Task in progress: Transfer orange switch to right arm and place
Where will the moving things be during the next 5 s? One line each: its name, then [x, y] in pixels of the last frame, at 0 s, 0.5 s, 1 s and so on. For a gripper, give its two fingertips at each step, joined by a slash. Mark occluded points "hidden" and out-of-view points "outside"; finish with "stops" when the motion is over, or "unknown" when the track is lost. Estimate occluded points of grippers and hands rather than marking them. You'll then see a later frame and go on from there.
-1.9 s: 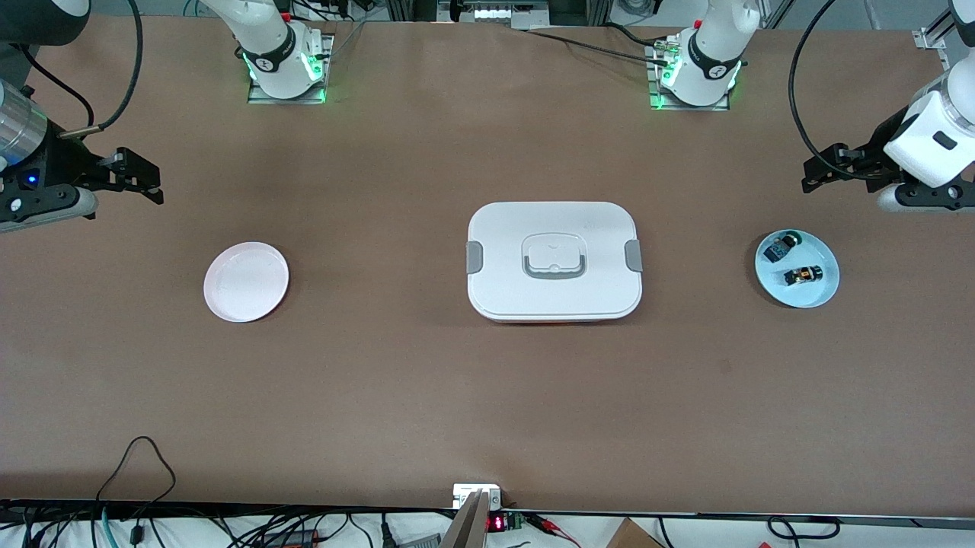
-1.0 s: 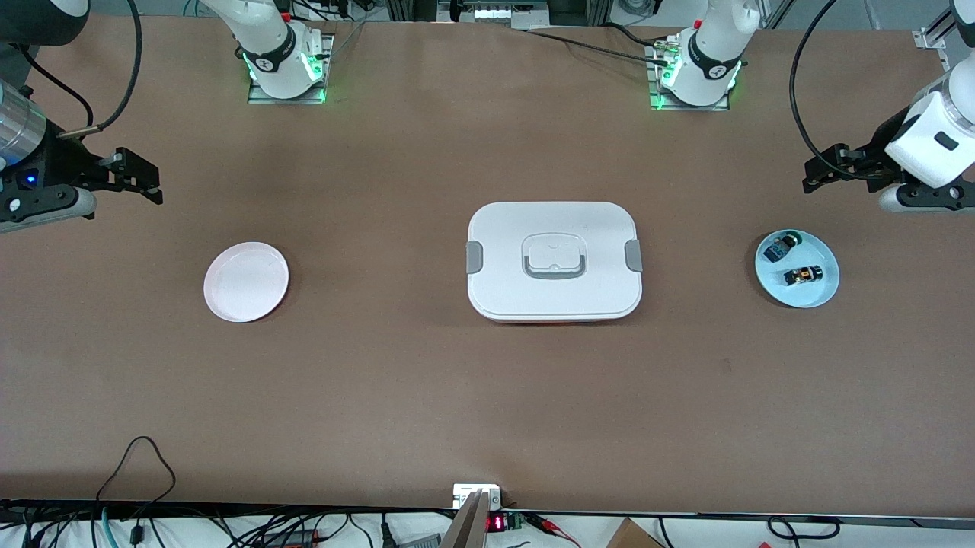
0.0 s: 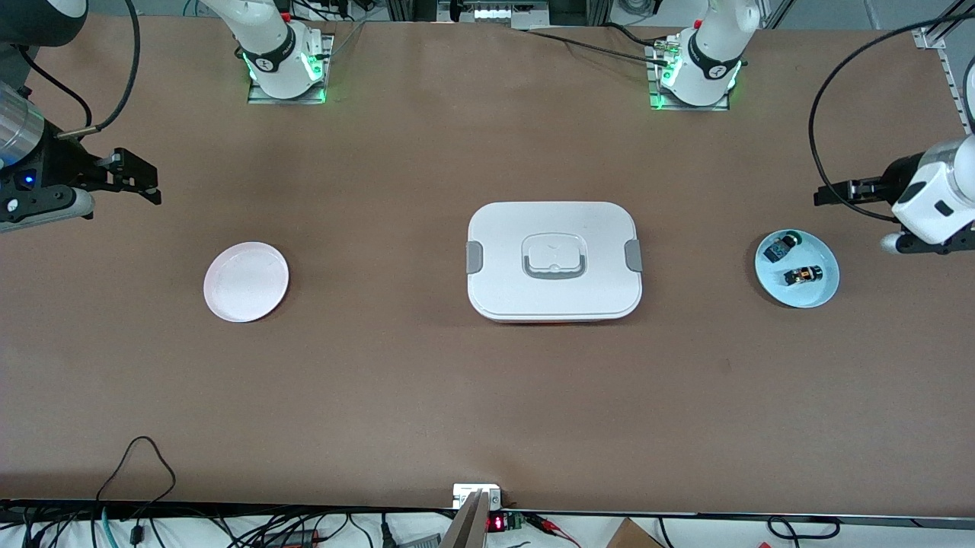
orange and black switch: [803, 276] [803, 276] [803, 276] [803, 276] [803, 276] [803, 276] [803, 276] [803, 280] [814, 266] [775, 261] [703, 251]
robot's left gripper: [816, 199]/[868, 196] [815, 251]/[862, 246] [807, 279]/[848, 276] [788, 278]/[828, 276] [786, 275]/[825, 273] [785, 275]/[823, 273] [786, 277]/[816, 275] [789, 285]/[819, 284] [804, 265]/[835, 266] [759, 260]/[777, 272] [697, 234]/[697, 265]

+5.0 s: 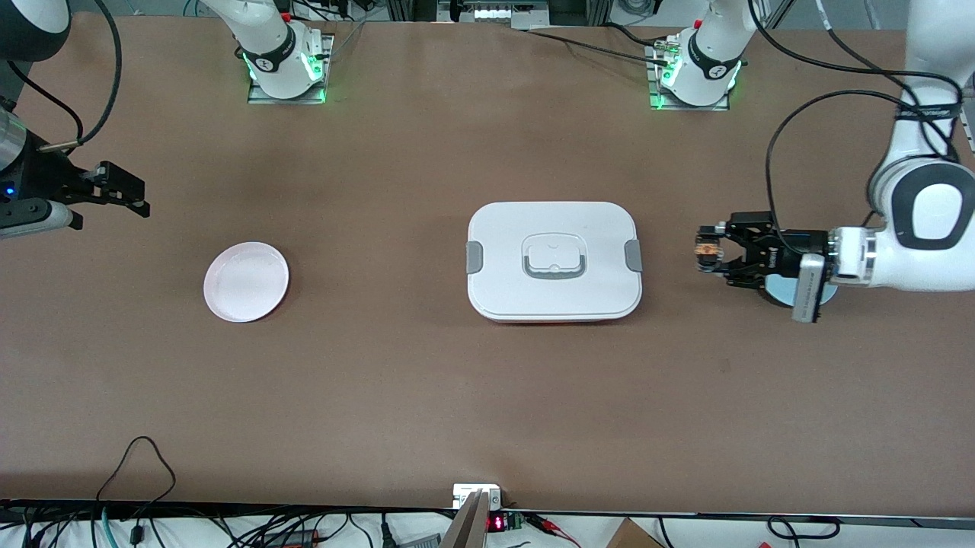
orange and black switch: [707, 251] [607, 240] [544, 231] [527, 227] [512, 224] stops
robot's left gripper: [699, 235]/[699, 265] [601, 213]/[589, 253] [539, 207]/[530, 250] [509, 199]/[503, 242] stops
robot's right gripper: [84, 223]/[145, 212] [126, 223]/[178, 206] [241, 229]/[266, 216] [329, 233]/[338, 225] [418, 235]/[424, 235] [478, 227]/[484, 230] [498, 221]/[503, 224] [507, 220]/[512, 220] [518, 221]/[522, 221] stops

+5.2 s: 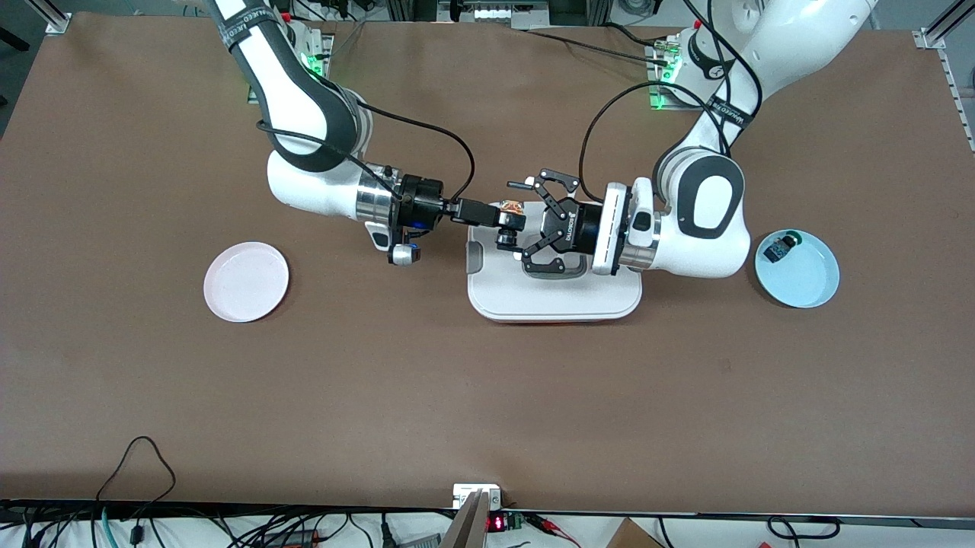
orange and black switch: [510, 224] [506, 222] [478, 230] [375, 233] [311, 245] [270, 265] [257, 280] stops
robot's left gripper: [507, 188]/[497, 244] [531, 184]/[521, 242] [576, 159]/[570, 214] [633, 153]/[647, 201] [719, 188]/[759, 223] [761, 210]/[821, 222] [792, 210]/[855, 215] [790, 188]/[852, 188] stops
robot's right gripper: [521, 222]/[524, 222] [517, 224]/[520, 222] [490, 231]/[496, 229] [385, 233]/[393, 230] [315, 241]/[329, 237] [253, 275]/[269, 269] [249, 291]/[264, 287] [249, 289]/[263, 285] [236, 294]/[262, 287] [180, 280]/[227, 268] [136, 236]/[192, 223]

